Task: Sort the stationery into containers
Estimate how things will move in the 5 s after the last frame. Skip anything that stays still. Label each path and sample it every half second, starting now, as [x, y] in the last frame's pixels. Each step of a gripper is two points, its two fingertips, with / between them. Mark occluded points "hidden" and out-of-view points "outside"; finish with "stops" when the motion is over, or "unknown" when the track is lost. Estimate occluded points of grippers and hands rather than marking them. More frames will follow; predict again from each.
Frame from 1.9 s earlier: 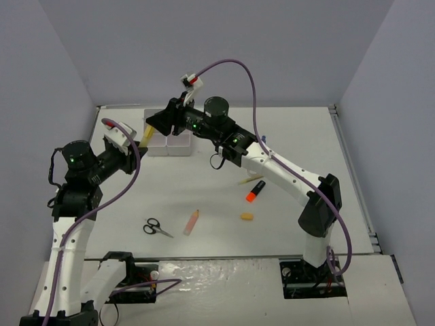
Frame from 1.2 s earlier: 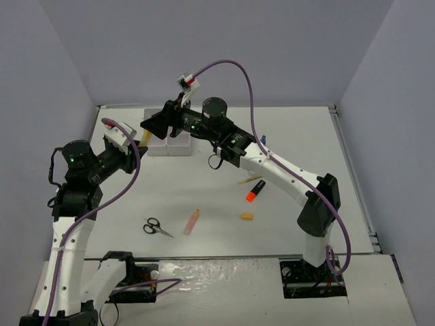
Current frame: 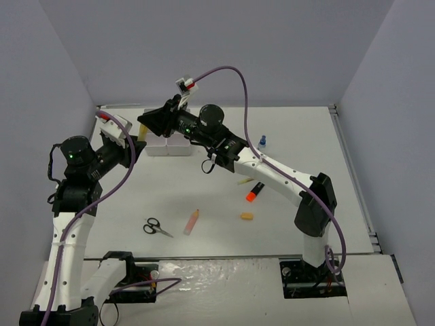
yellow highlighter: [143, 131] [144, 137] [144, 139] [144, 138] [144, 139] [144, 140] [145, 141] [145, 141] [146, 143] [148, 146] [152, 149]
robot's left gripper: [141, 138]/[147, 142] [141, 144]/[147, 147] [141, 146]/[147, 149] [142, 146]/[147, 149] [142, 146]/[147, 149] [142, 147]/[147, 151] [143, 148]/[148, 151] [143, 148]/[148, 151] [144, 151]/[149, 155] [144, 154]/[150, 157] [133, 145]/[157, 162]
robot's right gripper: [138, 120]/[142, 118] [140, 126]/[144, 123] [140, 129]/[144, 126] [139, 129]/[143, 126] [139, 130]/[143, 127] [138, 130]/[142, 128] [141, 132]/[145, 129] [141, 132]/[145, 129] [136, 146]/[142, 142] [138, 149]/[141, 146] [147, 150]/[151, 147]

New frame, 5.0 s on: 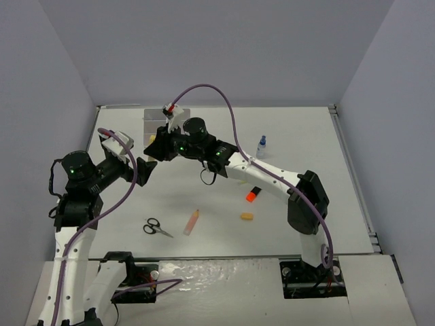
yellow highlighter: [152, 149] [179, 111] hidden [185, 102] hidden [174, 118] stops
robot's left gripper: [134, 145]/[157, 162] [125, 155]/[151, 169] [121, 171]/[148, 181] [120, 171]/[147, 182] [120, 173]/[147, 183] [120, 174]/[147, 184] [121, 175]/[147, 186] [131, 173]/[148, 185] [172, 198]/[183, 217] [183, 203]/[196, 220] [183, 204]/[200, 218]
robot's right gripper: [146, 150]/[150, 148] [174, 109]/[178, 107] [183, 107]/[187, 105] [177, 104]/[181, 102] [177, 116]/[181, 113] [172, 119]/[185, 110] [176, 101]/[192, 91] [223, 140]/[243, 137] [245, 165]/[266, 166] [252, 169]/[272, 172] [254, 169]/[274, 172]

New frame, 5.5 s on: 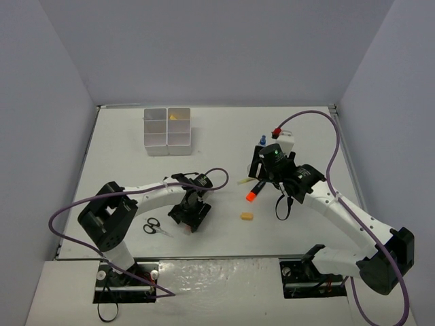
pale orange highlighter body: [191, 222] hidden hidden hidden hidden hidden [148, 166] [148, 166] [149, 167] [150, 166] [158, 160]
orange highlighter cap: [247, 217] [247, 217] [247, 217] [247, 217] [247, 217] [247, 217] [247, 217] [246, 217] [246, 217] [241, 206] [206, 143]
robot's left gripper: [180, 223]/[193, 231] [185, 215]/[190, 218] [162, 158]/[168, 161] [129, 170]/[136, 172] [134, 169]/[141, 171] [142, 168]/[148, 170] [142, 169]/[149, 171] [143, 172]/[149, 174] [143, 172]/[149, 174] [144, 173]/[150, 175] [155, 170]/[160, 173]
robot's right gripper: [253, 168]/[274, 172] [253, 169]/[274, 173] [257, 162]/[282, 171] [264, 140]/[289, 154] [237, 183]/[260, 187] [237, 193]/[249, 207] [239, 204]/[248, 219] [244, 210]/[251, 223] [247, 213]/[250, 219] [243, 202]/[247, 207] [203, 132]/[209, 133]

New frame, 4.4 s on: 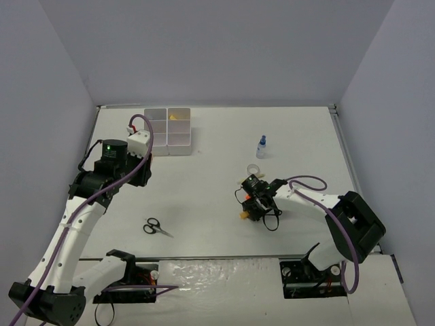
pale orange highlighter body: [149, 167] [157, 160] [161, 160] [173, 165] [173, 165] [172, 164] [171, 164] [172, 165] [173, 165] [173, 167] [169, 160]
orange highlighter cap: [245, 215] [211, 151] [181, 115] [173, 127] [170, 132] [168, 139] [167, 141] [169, 148] [168, 148] [170, 151] [166, 146]
robot's left gripper: [143, 172]/[149, 174] [150, 169]/[156, 172] [162, 166]/[166, 170] [175, 174]/[178, 177] [176, 172]/[178, 175] [175, 171]/[178, 175] [174, 170]/[177, 174] [175, 171]/[177, 175] [177, 170]/[179, 174] [176, 173]/[178, 178] [172, 162]/[175, 168]
robot's right gripper: [245, 210]/[249, 216] [213, 153]/[219, 155] [188, 106]/[191, 104] [172, 126]/[172, 120] [167, 134]/[166, 127] [167, 140]/[165, 134] [165, 143]/[163, 136] [166, 151]/[164, 145] [167, 152]/[164, 146] [169, 156]/[167, 149] [170, 165]/[166, 155]

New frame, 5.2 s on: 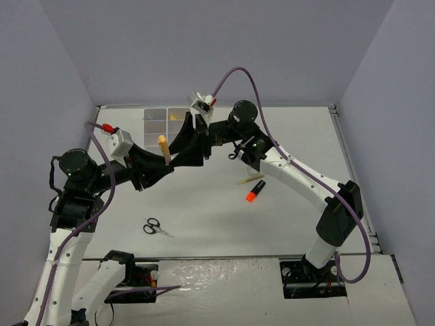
robot's left gripper: [171, 161]/[174, 167] [170, 161]/[173, 167] [171, 163]/[174, 169] [170, 163]/[173, 168] [170, 162]/[173, 168] [164, 155]/[176, 169] [167, 153]/[175, 163] stops
robot's right gripper: [169, 164]/[165, 154] [171, 167]/[165, 153] [168, 159]/[163, 144] [161, 162]/[157, 149] [160, 159]/[157, 152] [158, 160]/[156, 153] [156, 156]/[154, 149] [155, 156]/[153, 149] [156, 159]/[153, 149] [162, 163]/[159, 146] [159, 145]/[155, 125]

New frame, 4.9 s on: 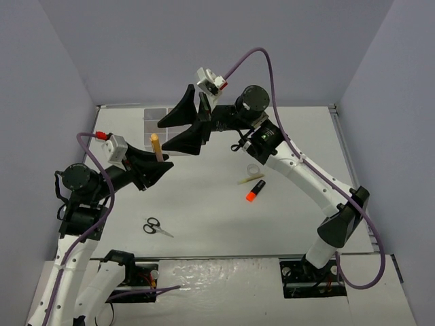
pale orange highlighter body: [158, 154] [158, 155] [160, 156] [163, 156] [162, 152] [159, 153] [155, 160] [151, 164] [143, 163] [140, 162] [139, 162]
orange highlighter cap: [156, 142] [156, 143] [156, 143] [162, 143] [162, 140] [159, 141] [154, 148] [150, 153] [144, 152] [141, 151] [141, 151]
robot's left gripper: [169, 156]/[173, 161] [169, 156]/[173, 161] [170, 157]/[173, 162] [171, 158]/[174, 162] [168, 153]/[172, 157] [168, 153]/[171, 157] [164, 155]/[168, 159] [158, 162]/[163, 167] [142, 159]/[148, 163] stops
robot's right gripper: [162, 146]/[158, 125] [150, 148]/[147, 134] [149, 148]/[148, 141] [155, 148]/[154, 141] [154, 144]/[154, 136] [152, 145]/[152, 138] [148, 156]/[149, 142] [157, 169]/[156, 153] [138, 156]/[151, 139] [135, 155]/[153, 143] [132, 154]/[137, 151]

